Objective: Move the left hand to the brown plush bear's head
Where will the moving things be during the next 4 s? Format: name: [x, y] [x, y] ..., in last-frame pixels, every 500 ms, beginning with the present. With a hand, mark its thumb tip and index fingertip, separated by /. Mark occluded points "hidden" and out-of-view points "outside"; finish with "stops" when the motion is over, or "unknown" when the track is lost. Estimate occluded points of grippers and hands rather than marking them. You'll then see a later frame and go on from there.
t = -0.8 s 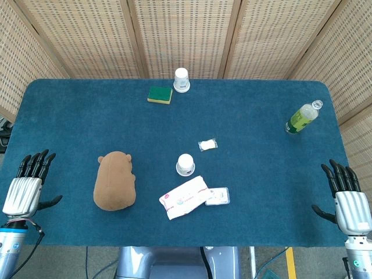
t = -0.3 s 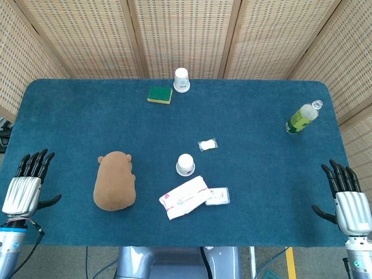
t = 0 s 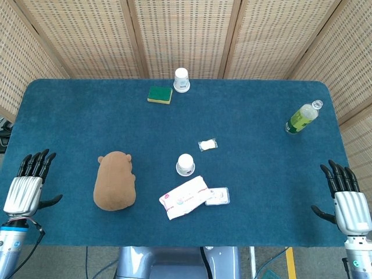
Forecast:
left robot hand: [62, 195]/[55, 153] [65, 191]/[61, 158] [73, 175]/[71, 156] [85, 161]/[85, 151] [97, 162]/[98, 154] [100, 162]/[102, 155] [104, 162]/[105, 156] stops

